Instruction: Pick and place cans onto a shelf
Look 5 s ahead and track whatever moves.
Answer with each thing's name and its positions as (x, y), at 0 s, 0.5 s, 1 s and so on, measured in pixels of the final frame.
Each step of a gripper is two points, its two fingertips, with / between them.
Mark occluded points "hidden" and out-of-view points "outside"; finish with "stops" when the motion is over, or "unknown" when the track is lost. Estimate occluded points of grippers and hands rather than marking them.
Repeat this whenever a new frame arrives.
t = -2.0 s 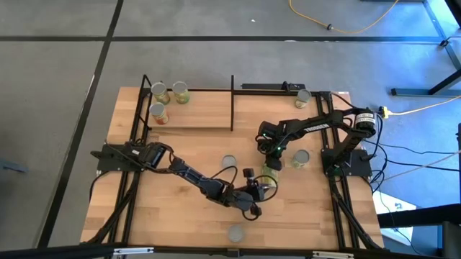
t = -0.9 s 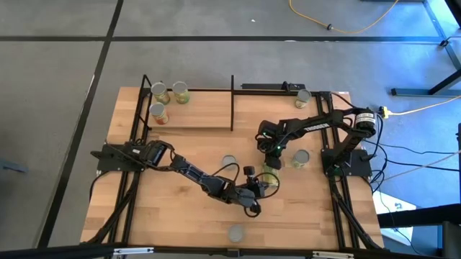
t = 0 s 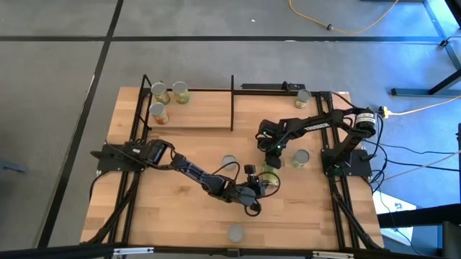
green-labelled can: (270, 175) (269, 175) (269, 174) (272, 176) (273, 177) (265, 173) (241, 153) (210, 134) (183, 112) (181, 108) (182, 112)
robot's left gripper: (269, 178)/(269, 180) (267, 172)/(267, 175) (267, 173)/(267, 173) (271, 175)/(271, 175) (267, 176)/(267, 176) (257, 174)/(257, 174) (233, 152)/(233, 152) (201, 131)/(201, 131) (175, 108)/(175, 108) (175, 103)/(175, 103) (176, 107)/(176, 107)
robot's right gripper: (264, 168)/(264, 167) (264, 168)/(264, 167) (264, 168)/(264, 167) (264, 166)/(264, 165) (263, 162)/(263, 161) (260, 147)/(260, 146) (257, 133)/(257, 131) (256, 130)/(256, 128) stops

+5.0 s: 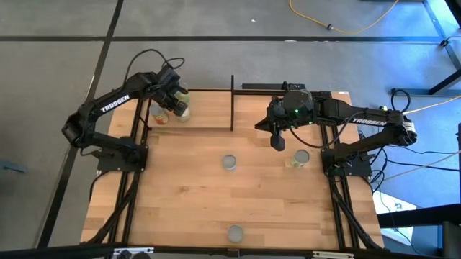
robot's left gripper: (176, 107)/(176, 107) (176, 106)/(176, 106) (176, 105)/(176, 105) (173, 105)/(173, 105) (174, 105)/(174, 105) (175, 104)/(175, 105) (176, 104)/(177, 106) (182, 93)/(183, 94) (202, 123)/(202, 125) (199, 136)/(199, 138) (199, 132)/(199, 134)
robot's right gripper: (255, 128)/(255, 127) (255, 128)/(255, 127) (255, 128)/(255, 127) (255, 128)/(255, 127) (255, 128)/(255, 127) (255, 128)/(255, 127) (255, 128)/(255, 127) (261, 125)/(261, 124) (291, 133)/(292, 132) (298, 144)/(299, 143) (298, 159)/(298, 159)

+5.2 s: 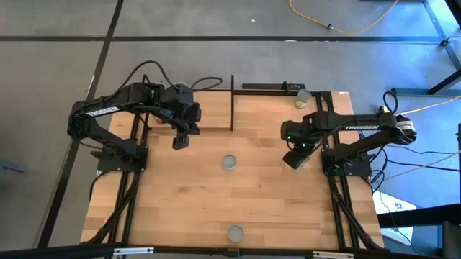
green and white can: (300, 159) (300, 159) (300, 159) (300, 159) (301, 159) (302, 159) (303, 158) (302, 156) hidden (241, 130) (227, 147)
robot's left gripper: (199, 132)/(199, 134) (199, 132)/(199, 134) (199, 132)/(199, 134) (199, 132)/(199, 134) (199, 132)/(199, 134) (199, 132)/(199, 134) (199, 132)/(199, 134) (199, 132)/(199, 134) (199, 132)/(199, 134) (192, 131)/(192, 133) (184, 128)/(184, 130)
robot's right gripper: (296, 161)/(296, 160) (295, 161)/(296, 160) (295, 161)/(296, 159) (294, 160)/(297, 158) (296, 161)/(299, 159) (296, 162)/(299, 159) (300, 164)/(302, 162) (294, 158)/(294, 158) (278, 141)/(278, 141) (245, 132)/(245, 132) (227, 146)/(227, 146)

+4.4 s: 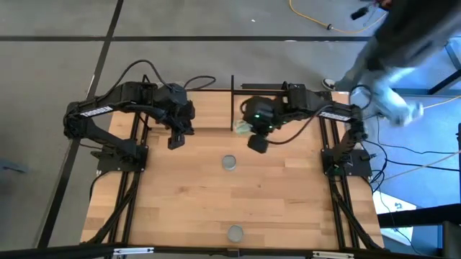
green and white can: (243, 127) (229, 144) (215, 161) (220, 169) (224, 173) (226, 174) stops
robot's left gripper: (194, 132)/(194, 134) (184, 128)/(184, 130) (183, 128)/(183, 130) (183, 128)/(183, 130) (183, 128)/(183, 130) (183, 127)/(183, 129) (183, 127)/(183, 129) (179, 129)/(179, 131) (195, 149)/(194, 152) (214, 162)/(213, 162) (217, 168)/(216, 170)
robot's right gripper: (251, 132)/(251, 131) (229, 144)/(229, 143) (221, 163)/(221, 162) (225, 168)/(225, 168) (228, 174)/(228, 174) (232, 176)/(232, 175) (233, 177)/(232, 175) (231, 175)/(230, 173) (232, 161)/(231, 158) (248, 150)/(247, 147) (251, 145)/(250, 142)

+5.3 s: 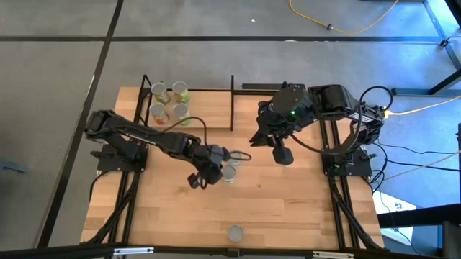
green and white can: (228, 174) (228, 174) (228, 174) (228, 174) (229, 174) (228, 167) (225, 154) hidden (201, 86) (200, 91) (200, 92)
robot's left gripper: (223, 176)/(221, 178) (226, 176)/(223, 177) (225, 177)/(223, 179) (226, 178)/(224, 180) (226, 176)/(224, 178) (224, 176)/(223, 176) (224, 156)/(224, 156) (214, 113)/(214, 113) (210, 92)/(210, 92) stops
robot's right gripper: (251, 146)/(250, 143) (251, 146)/(250, 143) (251, 146)/(250, 143) (251, 146)/(250, 143) (251, 146)/(250, 143) (251, 146)/(250, 143) (251, 146)/(250, 143) (251, 146)/(250, 143) (248, 128)/(248, 125) (248, 120)/(249, 117) (248, 120)/(249, 117)

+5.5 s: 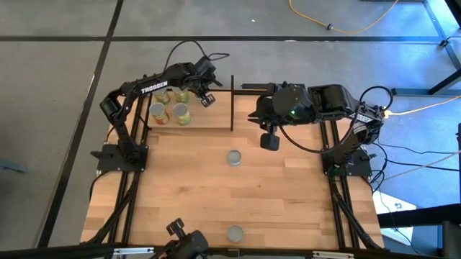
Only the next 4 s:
robot's left gripper: (206, 91)/(206, 91) (207, 92)/(207, 93) (206, 93)/(207, 94) (206, 94)/(207, 95) (206, 94)/(207, 95) (207, 94)/(208, 96) (211, 93)/(211, 95) (213, 114)/(214, 116) (208, 112)/(209, 114)
robot's right gripper: (248, 120)/(249, 117) (248, 120)/(249, 117) (248, 121)/(249, 117) (248, 121)/(249, 118) (248, 121)/(249, 118) (248, 121)/(249, 117) (265, 103)/(267, 101) (278, 76)/(280, 75) (295, 86)/(297, 85)

